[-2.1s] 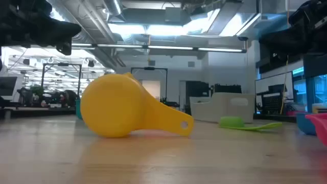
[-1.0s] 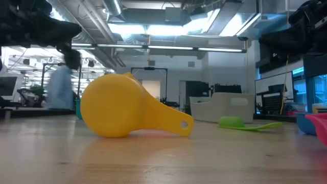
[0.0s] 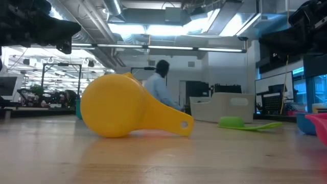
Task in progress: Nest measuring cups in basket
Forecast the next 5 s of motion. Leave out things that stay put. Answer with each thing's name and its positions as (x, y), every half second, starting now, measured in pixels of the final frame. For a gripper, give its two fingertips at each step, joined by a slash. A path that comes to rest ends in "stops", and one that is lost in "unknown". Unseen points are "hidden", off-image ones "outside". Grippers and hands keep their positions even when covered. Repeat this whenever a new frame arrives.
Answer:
robot's left gripper: (80, 25)/(78, 24) (80, 28)/(71, 20) (85, 28)/(76, 19) (87, 5)/outside (112, 6)/outside (112, 37)/(115, 31) (101, 71)/(103, 68) (97, 96)/(98, 96) (92, 109)/(94, 109) stops

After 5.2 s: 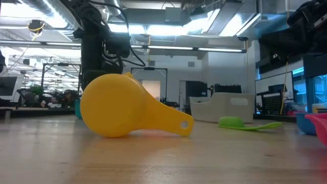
teal measuring cup: (89, 109) (92, 108) hidden (157, 68) (154, 64) (151, 60) (150, 57) (151, 55) (154, 54) stops
robot's left gripper: (94, 109)/(94, 109) (109, 106)/(109, 106) (153, 82)/(153, 82) (165, 65)/(165, 65) (161, 62)/(161, 62) (156, 60)/(156, 60) (156, 59)/(156, 59) (157, 59)/(157, 59) (161, 57)/(161, 57) stops
robot's right gripper: (260, 39)/(258, 42) (253, 37)/(250, 49) (251, 24)/(249, 37) (229, 30)/(232, 40) (205, 35)/(209, 44) (182, 39)/(186, 49) (168, 37)/(171, 47) (159, 29)/(161, 41) (155, 30)/(157, 41) (156, 33)/(156, 36) (156, 34)/(156, 34)

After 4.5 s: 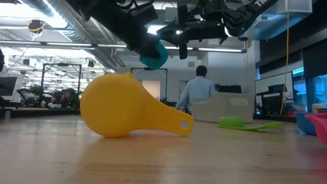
teal measuring cup: (154, 54) (152, 53) (151, 53) (153, 56) (163, 54) (180, 49) (195, 48) (206, 64) (216, 80) (225, 94) (225, 99)
robot's left gripper: (161, 57)/(161, 57) (160, 58)/(160, 58) (160, 58)/(161, 59) (159, 57)/(163, 59) (159, 57)/(163, 59) (162, 55)/(166, 57) stops
robot's right gripper: (156, 33)/(156, 36) (156, 34)/(156, 34) (156, 33)/(156, 33) (157, 35)/(157, 35) (163, 42)/(163, 42) (176, 40)/(176, 40) (200, 30)/(200, 30) (213, 46)/(213, 46) (215, 71)/(215, 71) (212, 85)/(212, 85) (210, 89)/(211, 90)

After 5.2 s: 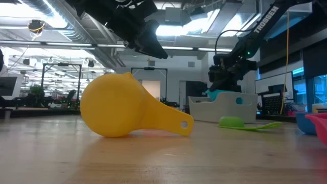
robot's right gripper: (210, 90)/(211, 92) (209, 89)/(209, 91) (209, 92)/(210, 94) (210, 95)/(210, 97) (210, 95)/(210, 97) (210, 96)/(211, 98) (208, 93)/(209, 96) (207, 88)/(208, 95) (194, 56)/(193, 63) (198, 21)/(191, 33) (198, 25)/(191, 38)

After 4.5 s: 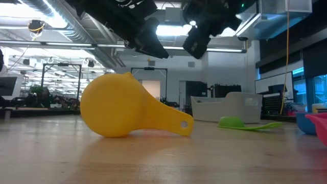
yellow measuring cup: (129, 107) (129, 107) (129, 107) (129, 107) (128, 107) (137, 97) (170, 53) (177, 8) (167, 5) (162, 2) (157, 1)
robot's left gripper: (164, 56)/(168, 56) (164, 56)/(168, 56) (164, 56)/(169, 56) (164, 56)/(169, 56) (164, 56)/(169, 56) (165, 54)/(169, 54) (166, 14)/(167, 8) outside outside outside outside
robot's right gripper: (198, 21)/(191, 33) (198, 25)/(191, 38) (189, 74)/(184, 80) (180, 124)/(177, 122) (177, 131)/(176, 130) (187, 122)/(187, 122) (209, 78)/(208, 78) (197, 31)/(197, 31) (181, 23)/(181, 23) (171, 10)/(171, 10) (171, 11)/(171, 11)

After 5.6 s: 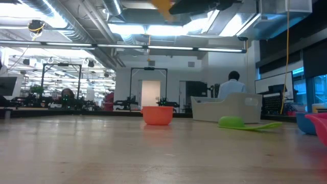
yellow measuring cup: (156, 1) (155, 2) (178, 7) (213, 28) (228, 62) (222, 74) (216, 87) (213, 90) (209, 94) (210, 97) (209, 98)
light grey plastic basket: (227, 108) (227, 108) (227, 108) (227, 108) (227, 108) (226, 108) (225, 108) (223, 108) (221, 108) stops
robot's left gripper: outside outside outside (223, 8)/(224, 6) (235, 51)/(236, 50) (227, 75)/(228, 75) (223, 79)/(224, 78) (220, 83)/(222, 83) (216, 87)/(219, 86) (216, 87)/(221, 86) (217, 85)/(224, 84)
robot's right gripper: (171, 12)/(171, 12) (193, 13)/(190, 10) (249, 2)/(243, 6) (256, 20)/(253, 22) stops

